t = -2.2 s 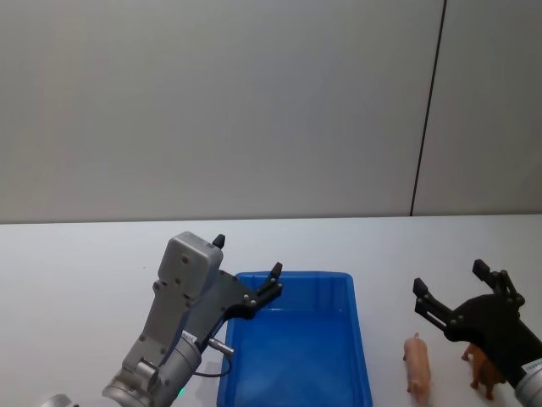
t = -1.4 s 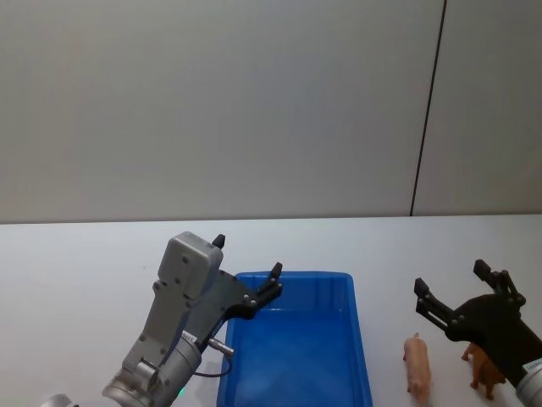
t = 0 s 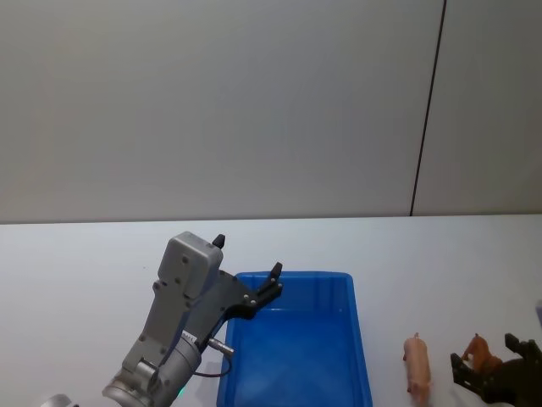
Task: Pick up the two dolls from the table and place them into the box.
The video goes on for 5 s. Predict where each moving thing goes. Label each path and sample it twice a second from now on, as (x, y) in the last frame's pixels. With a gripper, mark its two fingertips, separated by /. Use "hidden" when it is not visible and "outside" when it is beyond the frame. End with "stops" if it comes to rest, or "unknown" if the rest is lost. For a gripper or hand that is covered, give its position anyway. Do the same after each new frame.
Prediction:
brown toy lion: (484, 365) (484, 365) (479, 347) (449, 301) (389, 308) (323, 331) (284, 344) stops
right gripper: (453, 355)/(508, 336) (466, 366)/(506, 354) (465, 352)/(494, 341) (436, 310)/(464, 297) (381, 304)/(412, 283) (322, 308)/(357, 278) (303, 313)/(342, 279) (342, 318)/(385, 287) (375, 336)/(422, 307) (396, 367)/(441, 341) (408, 379)/(443, 361)

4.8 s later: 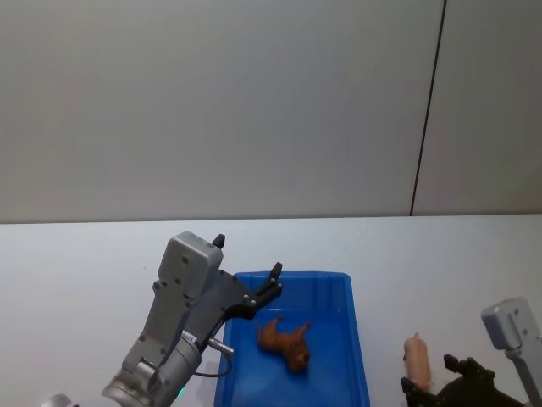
pink toy pig: (418, 369) (414, 361) (410, 335) (372, 290) (338, 336) (323, 351) stops
left gripper: (222, 236)/(279, 264) (222, 236)/(279, 264) (222, 236)/(279, 264) (222, 236)/(279, 264) (222, 236)/(279, 264) (222, 236)/(279, 264) (222, 236)/(279, 264) (213, 239)/(271, 266) (158, 264)/(219, 284) (118, 309)/(179, 326) (113, 349)/(173, 363)
right gripper: (404, 380)/(446, 357) (413, 378)/(437, 366) (412, 355)/(431, 345) (377, 313)/(394, 301) (323, 301)/(346, 281) (325, 306)/(359, 274) (357, 313)/(399, 277) (385, 316)/(429, 282) (394, 318)/(438, 284) stops

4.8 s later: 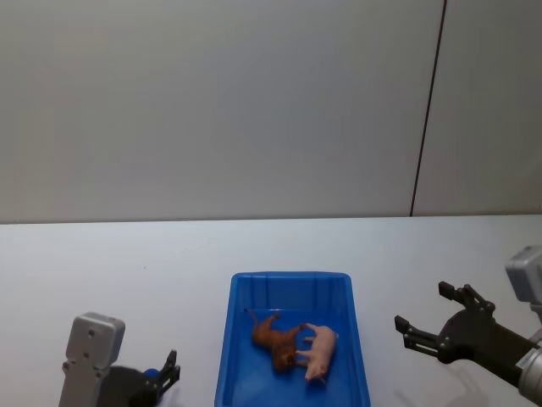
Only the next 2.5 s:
small blue toy: (146, 388) (146, 388) (147, 387) (169, 349) (225, 372) (271, 391)
left gripper: (113, 337)/(174, 351) (113, 367)/(173, 381) (130, 377)/(165, 386) (155, 342)/(186, 350) (213, 304)/(253, 322) (260, 274)/(307, 300)

